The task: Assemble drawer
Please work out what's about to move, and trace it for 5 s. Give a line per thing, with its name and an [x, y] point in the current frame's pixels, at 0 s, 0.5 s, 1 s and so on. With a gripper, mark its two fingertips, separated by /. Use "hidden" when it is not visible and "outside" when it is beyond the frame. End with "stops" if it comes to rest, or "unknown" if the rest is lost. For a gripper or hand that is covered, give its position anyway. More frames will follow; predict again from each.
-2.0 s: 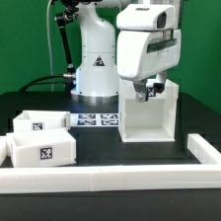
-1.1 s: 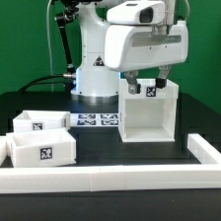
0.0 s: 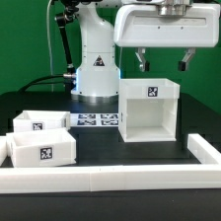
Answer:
white drawer housing: [149, 110] [149, 110] [149, 110] [149, 110] [149, 111] [145, 115] [144, 125] [145, 127] [146, 129] [147, 130] [148, 130]
gripper: [149, 71]/[180, 70] [156, 79]/[185, 79] [159, 91]/[188, 90] [167, 91]/[180, 91] [173, 91]/[174, 91] [168, 93]/[170, 93] [169, 101]/[171, 101] [173, 103]/[175, 103] [174, 105]/[176, 104] [177, 107]/[179, 107] [181, 109]/[184, 109]

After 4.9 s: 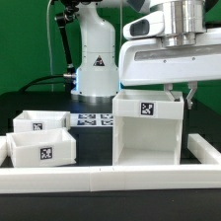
white drawer housing: [148, 131] [148, 129] [158, 128] [167, 130] [176, 132] [183, 133] stops
gripper: [180, 108]/[182, 108] [181, 107]/[183, 106] [186, 106]/[188, 106] [184, 108]/[186, 108] [186, 108]/[188, 108] [191, 112]/[192, 112] [188, 112]/[197, 112] [182, 90]/[207, 85] [183, 86]/[216, 79] [166, 88]/[209, 82] [141, 88]/[182, 80]

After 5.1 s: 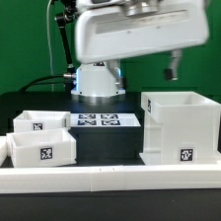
white drawer with knob: [41, 148] [41, 148] [41, 148] [41, 148] [41, 148] [41, 148] [41, 148] [42, 148] [46, 148] [55, 147] [64, 146]
gripper: [128, 88]/[167, 80] [88, 92]/[127, 85] [79, 104]/[116, 96] [61, 119]/[96, 112] [57, 124]/[92, 118] [52, 141]/[85, 135] [48, 150]/[81, 143] [59, 148]/[71, 145] [64, 147]/[66, 146] [80, 144]/[82, 144] [82, 143]/[84, 142]

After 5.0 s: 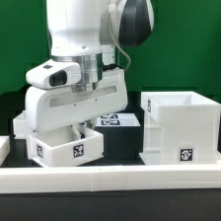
white drawer with knob: [64, 146] [79, 147] [94, 147] [104, 148] [111, 151] [115, 152] [116, 153] [127, 153] [130, 153] [134, 153] [136, 154]
gripper: [82, 143]/[84, 142] [86, 142]/[87, 141] [83, 144]/[83, 143] [86, 144]/[86, 143] [99, 146]/[98, 145] [100, 148]/[100, 147] [101, 149]/[101, 148] [111, 148]/[110, 148] [113, 150]/[113, 149] [116, 150]/[116, 149] [124, 150]/[123, 149]

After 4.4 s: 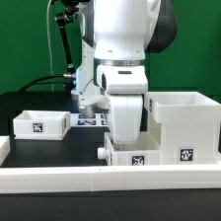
white drawer with knob: [134, 153] [136, 154] [138, 155] [138, 155] [138, 155] [138, 155] [141, 155] [144, 154] [148, 154] stops
gripper: [116, 150]/[116, 149] [121, 150]/[121, 149] [123, 150]/[123, 149] [125, 151]/[121, 141] [114, 132]/[111, 121] [98, 140]/[95, 127] [91, 160]/[88, 144] [114, 165]/[107, 149] [118, 167]/[111, 150] stops

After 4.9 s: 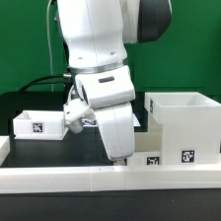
white drawer with knob: [149, 154] [150, 154] [151, 154] [151, 154] [152, 154] [154, 154] [158, 154] [161, 154] [176, 153] stops
gripper: [119, 167]/[111, 150] [121, 161]/[112, 146] [122, 162]/[114, 146] [121, 165]/[113, 148] [116, 168]/[109, 151] [122, 171]/[115, 154] [125, 170]/[119, 153] [133, 171]/[125, 154] [148, 168]/[140, 151] [109, 169]/[103, 152] [83, 145]/[82, 134]

